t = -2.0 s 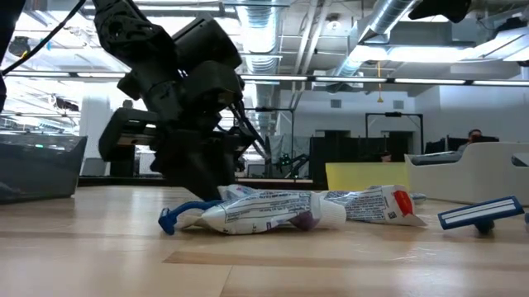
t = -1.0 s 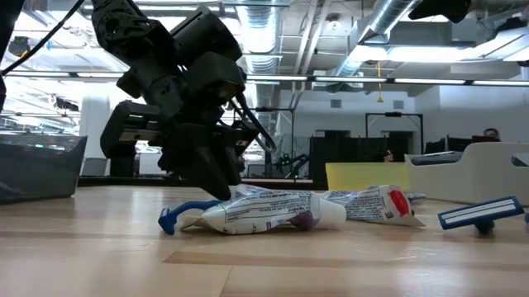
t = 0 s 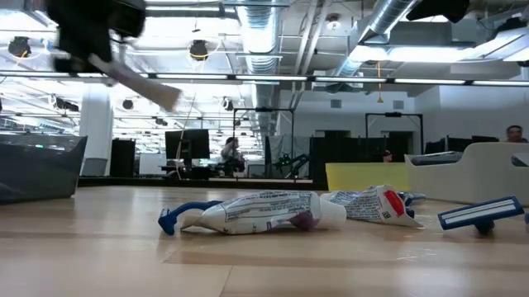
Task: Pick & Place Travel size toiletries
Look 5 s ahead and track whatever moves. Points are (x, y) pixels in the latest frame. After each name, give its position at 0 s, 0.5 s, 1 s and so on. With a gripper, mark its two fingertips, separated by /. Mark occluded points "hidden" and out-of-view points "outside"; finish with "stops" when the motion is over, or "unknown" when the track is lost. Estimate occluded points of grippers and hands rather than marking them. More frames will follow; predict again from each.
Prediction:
white toothpaste tube: (136, 83) (12, 86) (2, 136) (10, 169) (13, 181) stops
toothpaste tube with red logo: (365, 205) (365, 205) (365, 205) (365, 205) (365, 205) (365, 205) (365, 205) (375, 204) (385, 202) (306, 77) hidden
robot's left gripper: (108, 71)/(110, 64) outside outside outside outside outside outside/(9, 41) (55, 54)/(69, 21) (77, 58)/(91, 27) (115, 49)/(125, 18) outside
robot's right gripper: outside/(409, 18) outside/(408, 18) outside/(404, 23) (368, 36)/(373, 56) (327, 119)/(345, 138) (306, 172)/(329, 175) (310, 188)/(336, 190) (316, 207)/(342, 204) (332, 215)/(337, 215) (282, 100)/(286, 102) outside

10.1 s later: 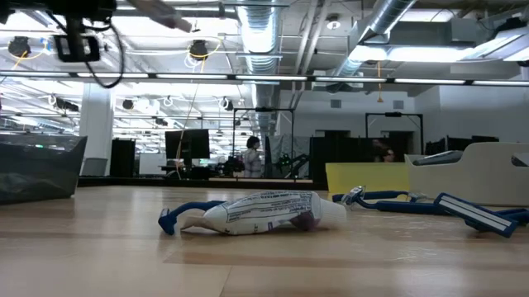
toothpaste tube with red logo: (151, 8) (40, 23) (13, 62) hidden hidden hidden hidden hidden hidden hidden hidden
robot's left gripper: outside outside outside outside outside (4, 11)/outside (138, 64)/(139, 18) (196, 73)/(191, 30) (224, 82)/(228, 44) (237, 99)/(239, 66) (294, 105)/(302, 73)

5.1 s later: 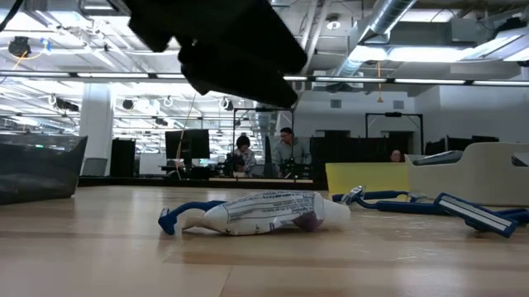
toothpaste tube with purple patch: (267, 213) (267, 213) (267, 213) (274, 210) (291, 207) (267, 156) (227, 88) (187, 20) (136, 25) (80, 56) (25, 87)
blue disposable razor: (236, 214) (236, 214) (236, 214) (241, 212) (247, 212) (250, 212) stops
robot's left gripper: (292, 107)/(299, 73) (270, 129)/(267, 109) (219, 151)/(196, 143) (211, 216)/(188, 232) (224, 223)/(216, 237) (234, 224)/(235, 225) (254, 150)/(254, 150) outside (74, 19)/(74, 19) outside outside

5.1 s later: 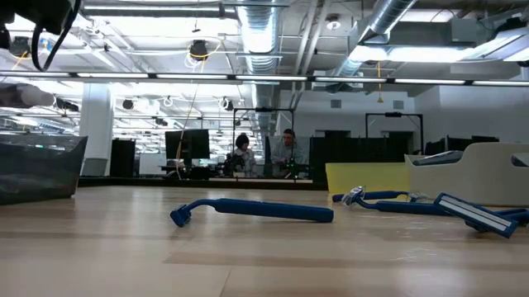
robot's left gripper: outside outside outside (53, 4)/(53, 2) outside outside outside (86, 14)/(86, 14) (86, 16)/(86, 16) (91, 26)/(91, 24) outside
robot's right gripper: outside outside outside outside outside outside outside/(334, 9) (319, 84)/(337, 92) (366, 156)/(378, 153) (355, 159)/(369, 158) (357, 189)/(370, 186)

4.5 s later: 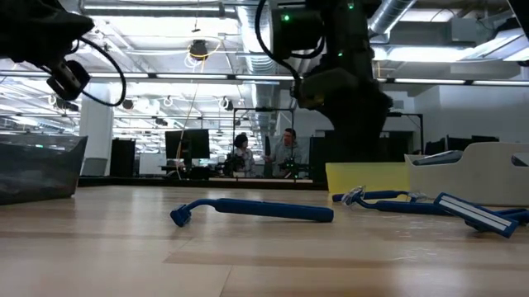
blue disposable razor: (379, 196) (379, 196) (379, 196) (378, 196) (377, 196) (373, 190) (353, 158) (335, 104) (350, 117) (368, 145) (375, 159)
robot's left gripper: (91, 26)/(91, 24) outside (114, 21)/(113, 20) (133, 47)/(132, 46) (135, 51)/(135, 51) stops
robot's right gripper: (355, 159)/(369, 158) (357, 189)/(370, 186) (346, 192)/(359, 190) (346, 192)/(353, 191) (353, 213)/(357, 211) (345, 198)/(346, 198) (322, 161)/(323, 162) (306, 92)/(306, 92) (337, 109)/(338, 109) (353, 145)/(353, 145) (362, 164)/(363, 163)

